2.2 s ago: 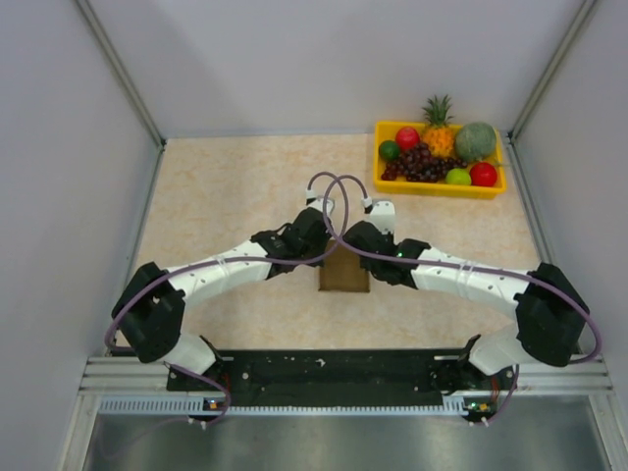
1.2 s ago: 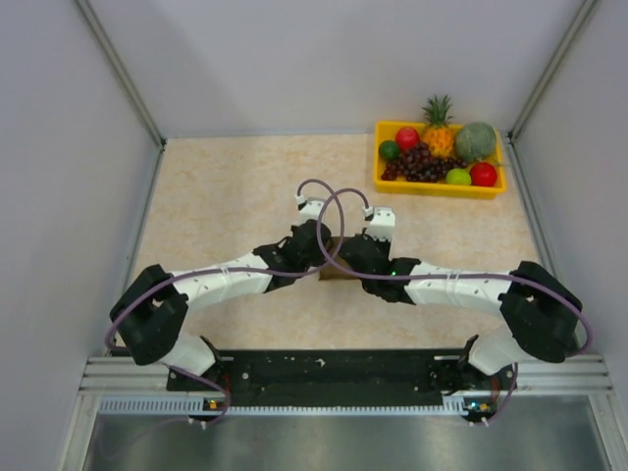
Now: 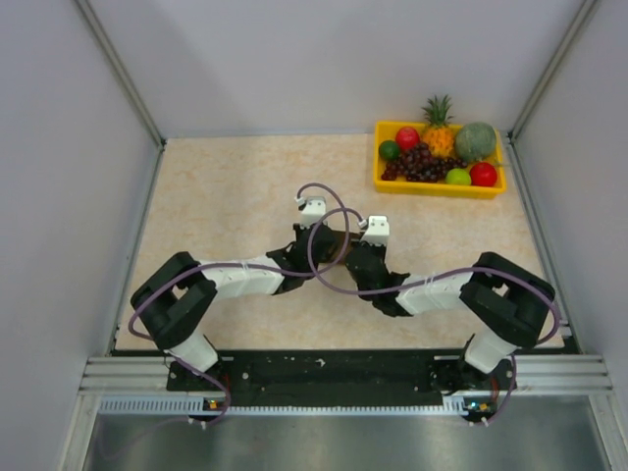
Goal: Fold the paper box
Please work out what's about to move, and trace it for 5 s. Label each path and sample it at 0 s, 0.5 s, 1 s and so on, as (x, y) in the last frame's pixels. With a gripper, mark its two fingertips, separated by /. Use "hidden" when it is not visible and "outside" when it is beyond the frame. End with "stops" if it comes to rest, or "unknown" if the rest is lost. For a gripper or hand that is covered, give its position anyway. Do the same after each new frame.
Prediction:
robot's left gripper: (319, 236)/(319, 236) (319, 240)/(319, 240) (319, 240)/(319, 240) (322, 239)/(322, 239) (322, 239)/(322, 239) (315, 243)/(332, 245) (305, 249)/(323, 252) (318, 250)/(325, 251) (333, 251)/(336, 251) (339, 255)/(340, 255) (331, 252)/(337, 252)
robot's right gripper: (366, 238)/(366, 238) (365, 244)/(367, 244) (364, 252)/(383, 250) (377, 224)/(389, 225) (344, 216)/(346, 217) (338, 225)/(340, 226) (343, 241)/(344, 242) (343, 243)/(345, 244) stops

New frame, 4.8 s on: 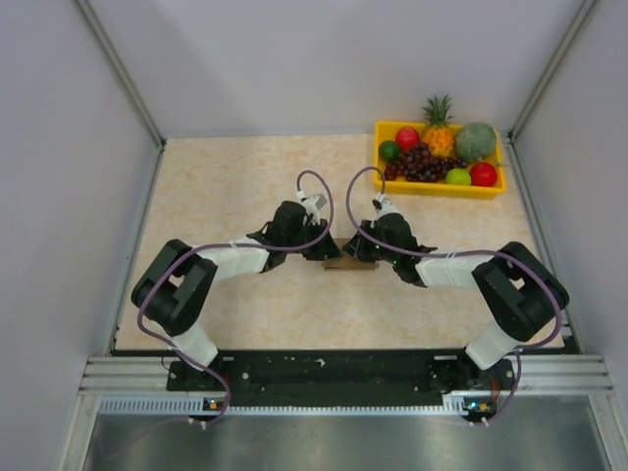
brown paper box: (350, 254) (349, 254) (351, 255) (355, 257) (358, 258) (359, 259) (360, 260) (361, 261) (363, 262) (368, 263) (371, 263)
robot's left gripper: (339, 254)/(342, 254) (312, 252)/(312, 252) (326, 258)/(326, 258) (334, 260)/(334, 260) (329, 268)/(329, 268) (332, 270)/(332, 270) (337, 269)/(337, 269) (324, 272)/(327, 271) (330, 257)/(330, 257) (341, 272)/(341, 272) (340, 271)/(340, 271)
robot's right gripper: (343, 248)/(345, 248) (343, 247)/(345, 247) (343, 247)/(345, 247) (342, 248)/(344, 248) (342, 248)/(344, 248) (352, 237)/(365, 237) (359, 249)/(368, 248) (363, 255)/(369, 255) stops

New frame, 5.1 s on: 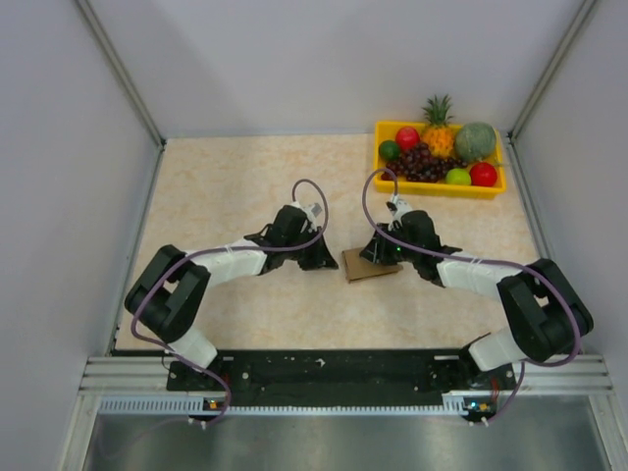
brown paper box: (371, 263) (381, 265) (387, 267) (401, 271) (404, 273) (402, 274) (391, 278) (379, 280) (376, 282) (373, 281) (371, 280)
robot's left gripper: (337, 266)/(337, 266) (351, 269)/(351, 269) (373, 258)/(373, 258) (385, 261)/(385, 261) (376, 270)/(380, 270) (351, 268)/(360, 266) (353, 272)/(363, 267) (346, 293)/(359, 287) (343, 293)/(355, 285) (354, 293)/(360, 288) (352, 293)/(359, 289)
robot's right gripper: (361, 254)/(367, 253) (362, 255)/(367, 255) (364, 254)/(370, 255) (387, 251)/(395, 254) (403, 239)/(427, 249) (407, 259)/(431, 270) (400, 272)/(416, 281) (390, 271)/(403, 279) (388, 271)/(400, 279) (388, 271)/(397, 279) (385, 270)/(394, 277)

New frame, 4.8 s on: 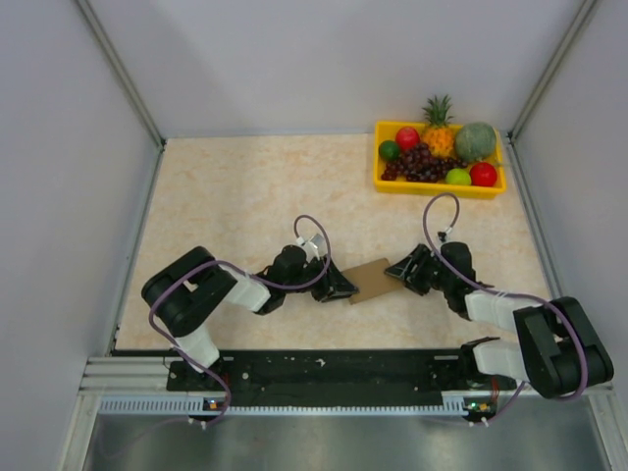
brown paper box: (372, 281) (369, 280) (368, 282) (365, 283) (363, 283) (361, 283) (361, 283) (359, 284) (355, 285) stops
robot's left gripper: (353, 293)/(358, 289) (346, 292)/(357, 290) (338, 290)/(352, 290) (339, 298)/(350, 296) (338, 296)/(344, 295) (316, 287)/(337, 288) (326, 287)/(340, 284) (336, 299)/(350, 296) (310, 291)/(330, 296) (342, 261)/(359, 275) (345, 260)/(360, 275)
robot's right gripper: (386, 271)/(395, 278) (381, 270)/(391, 276) (380, 271)/(388, 276) (381, 273)/(386, 275) (378, 272)/(382, 273) (374, 266)/(390, 270) (370, 275)/(387, 277) (365, 279)/(382, 281) (376, 274)/(395, 283) (380, 293)/(390, 304) (374, 292)/(377, 298)

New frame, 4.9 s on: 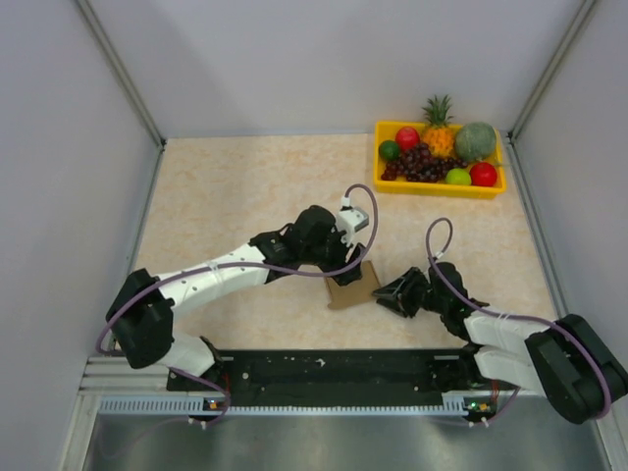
brown paper box: (353, 285) (353, 281) (358, 278) (362, 277) (364, 276) (363, 277) (359, 286) (356, 288) stops
robot's left gripper: (345, 260)/(361, 276) (349, 265)/(361, 288) (361, 274)/(365, 291) (360, 275)/(361, 289) (361, 276)/(361, 276) (367, 280)/(367, 280) (358, 276)/(358, 276) (358, 292)/(359, 295) (356, 299)/(359, 311) (356, 298)/(361, 313) (310, 263)/(318, 265)
robot's right gripper: (374, 292)/(377, 299) (376, 287)/(376, 287) (376, 275)/(376, 275) (377, 273)/(377, 273) (378, 273)/(378, 273) (394, 254)/(406, 267) (401, 257)/(416, 261) (393, 267)/(406, 276) (388, 273)/(393, 277) (357, 288)/(360, 289) (353, 276)/(356, 278)

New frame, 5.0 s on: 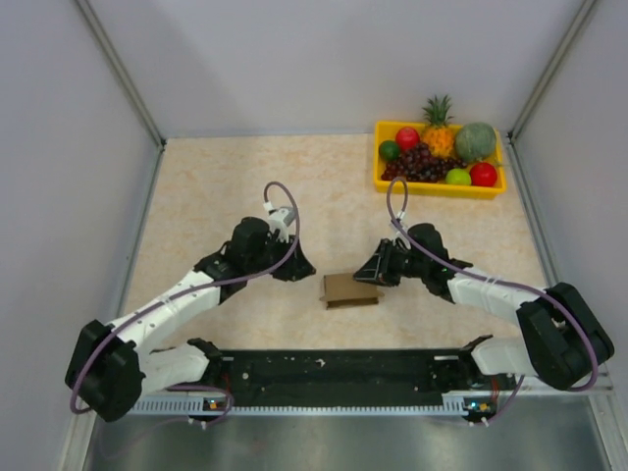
brown paper box: (351, 290) (351, 290) (353, 292) (355, 293) (361, 293) (366, 293) (369, 293) (371, 295) (370, 298) (361, 299) (355, 299)
robot's left gripper: (309, 269)/(315, 270) (322, 289)/(322, 289) (327, 293)/(327, 293) (330, 300)/(330, 300) (337, 301)/(337, 301) (341, 303)/(341, 303) (344, 302)/(344, 302) (344, 302)/(344, 302) (342, 302)/(342, 302) (333, 301)/(333, 301) (330, 313)/(330, 313)
robot's right gripper: (353, 276)/(356, 278) (354, 278)/(357, 279) (353, 278)/(356, 279) (351, 281)/(354, 283) (352, 290)/(355, 292) (353, 288)/(355, 289) (356, 282)/(363, 286) (378, 281)/(398, 284) (377, 299)/(394, 302) (372, 294)/(386, 298) (368, 290)/(382, 294)

